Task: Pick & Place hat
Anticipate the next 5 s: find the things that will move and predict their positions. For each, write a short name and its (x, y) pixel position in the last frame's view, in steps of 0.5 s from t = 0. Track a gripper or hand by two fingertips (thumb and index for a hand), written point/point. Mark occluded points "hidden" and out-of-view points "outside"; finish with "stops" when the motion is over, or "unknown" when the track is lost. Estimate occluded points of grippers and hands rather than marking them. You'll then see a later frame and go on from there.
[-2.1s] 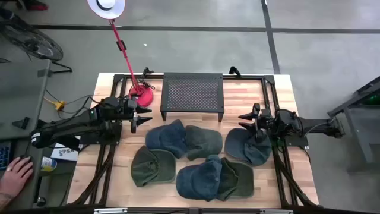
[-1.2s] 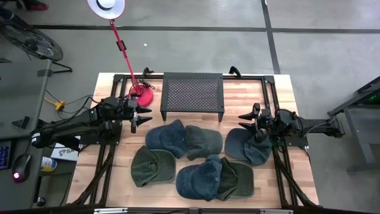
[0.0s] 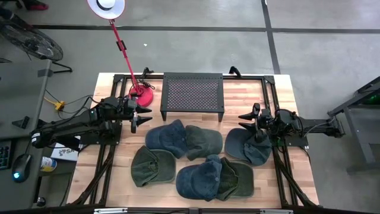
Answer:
robot's right gripper: (238, 123)/(238, 117) (238, 123)/(238, 117) (239, 122)/(239, 116) (247, 109)/(248, 104) (247, 103)/(250, 98) (239, 112)/(242, 108) (238, 134)/(239, 129) (238, 161)/(235, 155) (229, 179)/(224, 173) (218, 180)/(212, 177) (221, 182)/(214, 178)

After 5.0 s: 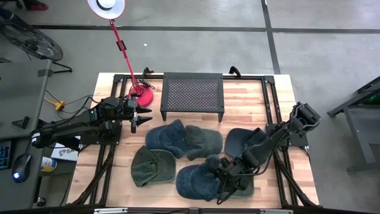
blue corduroy cap: (199, 179) (199, 179) (201, 180) (203, 181) (220, 174) (213, 155) (215, 144) (215, 133) (214, 121) (205, 110) (206, 115)
robot's right gripper: (221, 182)/(214, 178) (219, 181)/(214, 178) (217, 180)/(215, 179) (215, 180)/(213, 179) (215, 168)/(214, 167) (217, 146)/(217, 144) (218, 138)/(217, 137) (225, 129)/(224, 127) (213, 104)/(212, 103) (205, 96)/(204, 94) (206, 99)/(205, 98)

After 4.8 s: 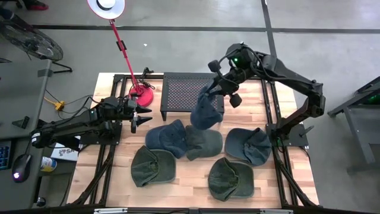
blue corduroy cap: (205, 110) (207, 123) (205, 140) (205, 139) (207, 143) (213, 146) (214, 146) (213, 143) (209, 139) (206, 135) (204, 131)
robot's left gripper: (152, 112)/(152, 119) (152, 111)/(153, 118) (152, 104)/(152, 109) (154, 116)/(150, 119) (175, 126)/(169, 131) (192, 133)/(187, 138) (194, 131)/(189, 137) (194, 133)/(188, 139) (196, 139)/(189, 145) (194, 141)/(190, 146) (191, 145)/(190, 146)
robot's right gripper: (206, 96)/(205, 94) (207, 110)/(206, 108) (206, 124)/(205, 122) (206, 128)/(205, 126) (212, 132)/(211, 130) (219, 134)/(217, 133) (220, 134)/(218, 132) (219, 132)/(218, 131) (216, 126)/(215, 124) (214, 124)/(213, 122) (212, 122)/(210, 120)

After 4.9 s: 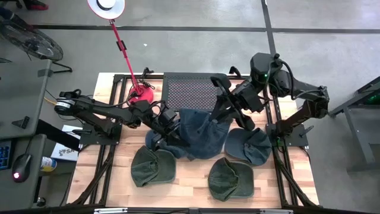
blue corduroy cap: (204, 132) (206, 127) (208, 122) (206, 112) (203, 103) (202, 101) (202, 101) (201, 101) (200, 105) (202, 101) (204, 95)
robot's left gripper: (191, 145)/(190, 146) (191, 146)/(191, 146) (194, 140)/(194, 141) (192, 127)/(192, 128) (183, 113)/(183, 113) (182, 113)/(182, 113) (182, 113)/(182, 113) (182, 112)/(182, 114) (182, 101)/(182, 109) (169, 81)/(172, 92) (158, 73)/(162, 83)
robot's right gripper: (213, 123)/(212, 122) (208, 114)/(204, 107) (221, 91)/(220, 83) (225, 94)/(225, 86) (222, 103)/(222, 92) (219, 106)/(219, 96) (219, 105)/(219, 101) (219, 103)/(219, 101) (217, 99)/(217, 97) (216, 90)/(217, 88) (210, 84)/(210, 81)

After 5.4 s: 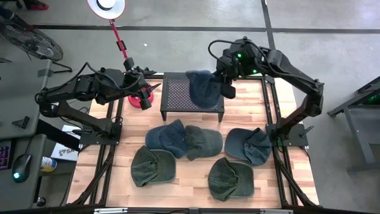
human hand: outside outside outside outside outside outside (249, 206)/(244, 198) (246, 208)/(239, 199) (245, 210)/(236, 197) outside outside
robot's right gripper: (210, 80)/(210, 78) (208, 77)/(208, 75) (208, 73)/(208, 71) (211, 69)/(211, 68) (211, 76)/(210, 74) (208, 76)/(208, 74) (208, 73)/(208, 71) (205, 74)/(204, 69) (208, 76)/(207, 68) (214, 68)/(215, 58) (211, 95)/(210, 85)

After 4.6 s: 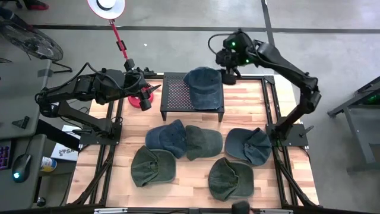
robot's right gripper: (215, 72)/(215, 63) (205, 95)/(205, 85) (184, 87)/(184, 86) (180, 86)/(180, 86) (190, 90)/(190, 90) (196, 93)/(196, 93) (192, 92)/(192, 92) (214, 81)/(214, 81) (232, 94)/(232, 94) (228, 97)/(228, 97) (225, 92)/(225, 92)

